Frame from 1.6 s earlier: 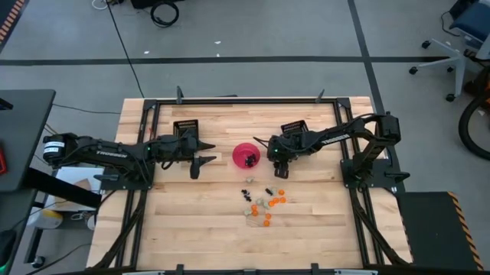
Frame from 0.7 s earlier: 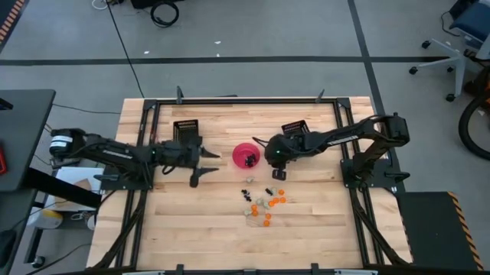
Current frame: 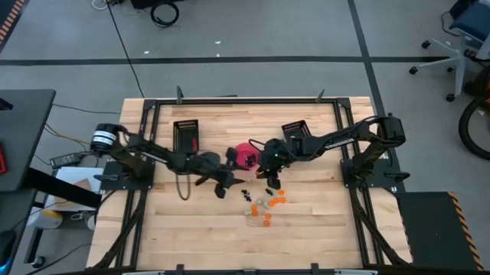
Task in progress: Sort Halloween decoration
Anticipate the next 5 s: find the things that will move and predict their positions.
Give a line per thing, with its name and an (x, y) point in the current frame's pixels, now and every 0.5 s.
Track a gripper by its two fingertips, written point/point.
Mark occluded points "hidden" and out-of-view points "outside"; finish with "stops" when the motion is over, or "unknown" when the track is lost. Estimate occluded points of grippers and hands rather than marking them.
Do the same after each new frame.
robot's left gripper: (249, 172)/(246, 181) (257, 175)/(253, 182) (260, 176)/(255, 183) (260, 178)/(258, 181) (259, 179)/(259, 180) (259, 179)/(258, 180) (258, 172)/(258, 173) (244, 156)/(243, 157) (220, 147)/(220, 148) (199, 143)/(199, 145) (191, 146)/(191, 147)
robot's right gripper: (258, 179)/(258, 174) (258, 181)/(258, 176) (257, 181)/(256, 176) (257, 182)/(257, 177) (257, 182)/(257, 178) (258, 184)/(257, 178) (268, 186)/(267, 178) (276, 182)/(277, 174) (279, 168)/(281, 159) stops

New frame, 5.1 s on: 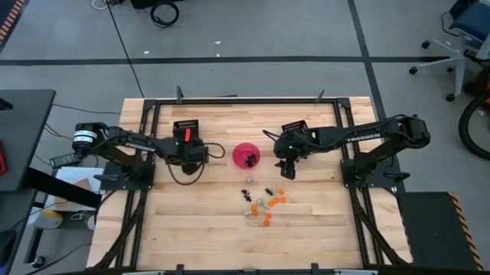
black mesh basket: (186, 135) (189, 142) (193, 149) (196, 156) stops
robot's left gripper: (191, 145)/(191, 147) (195, 147)/(196, 150) (200, 151)/(201, 158) (206, 162)/(206, 170) (220, 155)/(220, 163) (243, 176)/(243, 184) (246, 179)/(245, 187) (244, 182)/(243, 190) (253, 186)/(251, 194) (247, 191)/(244, 198) (246, 194)/(245, 195)
robot's right gripper: (276, 167)/(277, 158) (275, 167)/(276, 158) (275, 167)/(276, 158) (275, 168)/(276, 159) (275, 167)/(276, 158) (275, 166)/(277, 157) (272, 169)/(273, 159) (272, 191)/(271, 181) (275, 195)/(275, 186) stops

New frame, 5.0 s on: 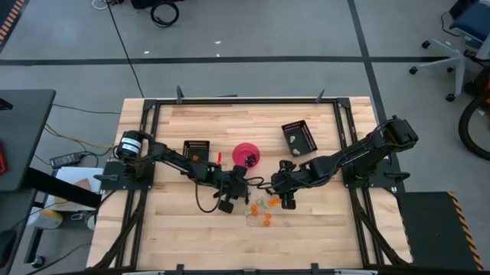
robot's left gripper: (246, 194)/(245, 195) (247, 187)/(247, 187) (247, 160)/(247, 161) (248, 165)/(247, 173) (251, 195)/(246, 201) (251, 200)/(247, 206) (250, 200)/(246, 205) (248, 201)/(247, 202) (250, 173)/(250, 173) (247, 156)/(247, 161) (253, 175)/(251, 182)

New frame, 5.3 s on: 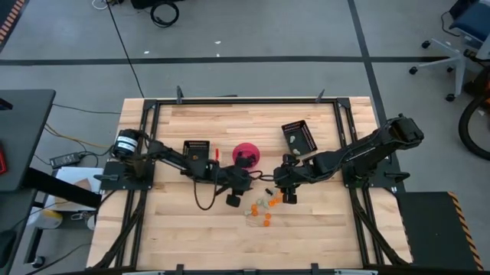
black toy spider: (269, 192) (269, 192) hidden hidden hidden hidden hidden (250, 160) stops
robot's left gripper: (255, 181)/(253, 189) (254, 183)/(253, 190) (253, 184)/(252, 191) (251, 184)/(250, 192) (247, 193)/(245, 200) (244, 192)/(242, 199) (246, 184)/(245, 192) stops
robot's right gripper: (276, 187)/(277, 177) (272, 192)/(272, 182) (268, 196)/(269, 187) (268, 192)/(268, 187) (264, 179)/(265, 177) (247, 162)/(247, 159) (247, 164)/(247, 157) (260, 167)/(261, 160) (268, 187)/(269, 179) (274, 192)/(274, 180) (276, 192)/(276, 182)

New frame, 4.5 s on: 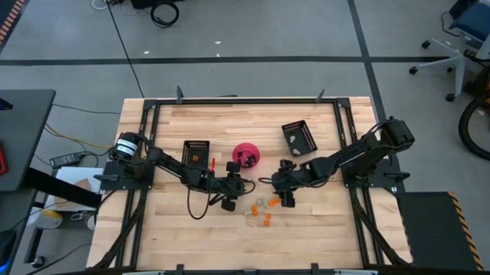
robot's right gripper: (274, 192)/(274, 180) (276, 192)/(276, 182) (276, 189)/(276, 183) (275, 185)/(275, 180) (287, 151)/(289, 147) (299, 143)/(302, 140) (298, 148)/(302, 143) (289, 147)/(293, 140) (271, 184)/(271, 176) (261, 206)/(259, 196) (261, 205)/(259, 198)

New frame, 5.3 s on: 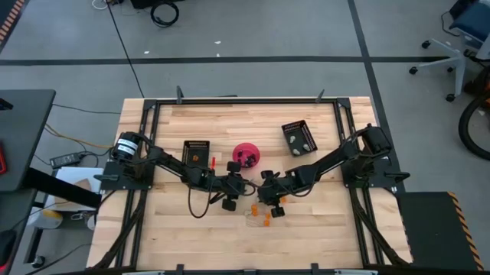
gray toy skull: (260, 200) hidden hidden hidden hidden (296, 143) (296, 143) (296, 143) (296, 143) (296, 143) hidden
small orange pumpkin: hidden (274, 204) (274, 204) (274, 204) (274, 204) (274, 204) hidden (289, 204) stops
robot's right gripper: (260, 201)/(260, 198) (274, 173)/(274, 170) (296, 147)/(298, 144) (300, 149)/(303, 144) (287, 155)/(289, 148) (270, 192)/(268, 184) (269, 206)/(266, 197) (270, 208)/(267, 199) (271, 202)/(270, 198) (276, 179)/(276, 175) (300, 148)/(302, 144)

